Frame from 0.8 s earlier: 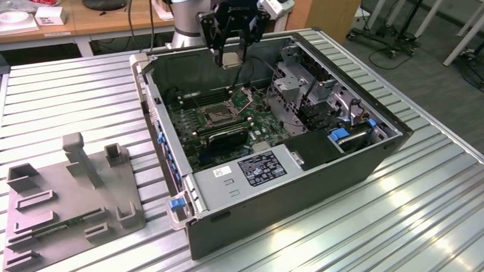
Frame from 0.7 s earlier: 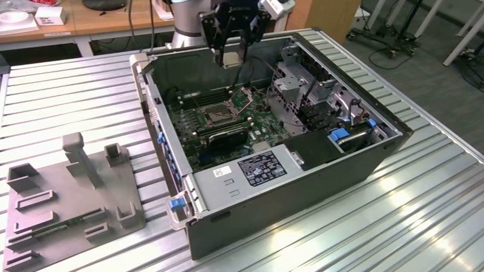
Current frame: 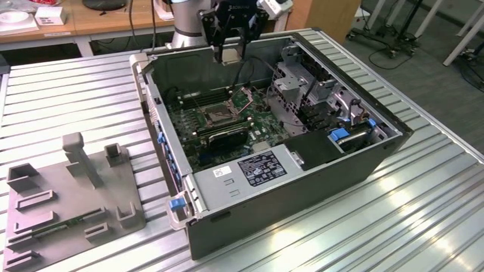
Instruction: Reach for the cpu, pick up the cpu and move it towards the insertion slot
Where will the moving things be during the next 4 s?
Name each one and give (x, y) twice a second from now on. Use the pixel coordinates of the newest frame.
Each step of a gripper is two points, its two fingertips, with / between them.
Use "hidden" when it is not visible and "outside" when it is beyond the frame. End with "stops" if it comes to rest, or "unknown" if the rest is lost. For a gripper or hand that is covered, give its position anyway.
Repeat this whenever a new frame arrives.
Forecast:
square silver cpu: (231, 57) (231, 54) (230, 53) (229, 52) (227, 51) (223, 51) (221, 52) stops
robot gripper: (220, 61)/(242, 57) (220, 60)/(242, 55) (220, 58)/(242, 54) (218, 57)/(240, 52) (217, 56)/(238, 51) (213, 57)/(234, 52) (210, 57)/(232, 53) stops

